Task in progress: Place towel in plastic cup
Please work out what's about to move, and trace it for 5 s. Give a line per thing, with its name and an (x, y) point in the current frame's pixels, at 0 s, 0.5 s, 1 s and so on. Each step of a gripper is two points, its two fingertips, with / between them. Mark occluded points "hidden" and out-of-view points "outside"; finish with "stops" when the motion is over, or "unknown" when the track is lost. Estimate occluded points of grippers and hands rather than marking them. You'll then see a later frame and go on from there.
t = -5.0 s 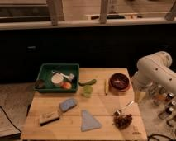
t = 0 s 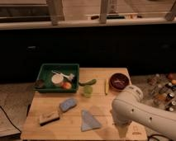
robot's right gripper: (123, 137)/(112, 114) (119, 139)/(107, 117) outside/(103, 118) outside/(99, 119) outside/(97, 119) outside/(95, 119) outside/(92, 119) outside/(91, 118) outside/(89, 118) outside/(88, 118) (93, 139)/(87, 117)

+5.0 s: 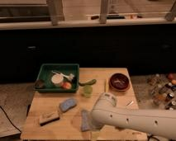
robot's right gripper: (93, 139)/(87, 117) (92, 139)/(87, 116) (91, 139)/(87, 116) (91, 138)/(87, 115) (90, 137)/(87, 115) (90, 136)/(88, 114) (90, 133)/(88, 116) (90, 131)/(88, 117) (90, 126)/(89, 121) (90, 123)/(89, 119) (90, 129)/(88, 113)

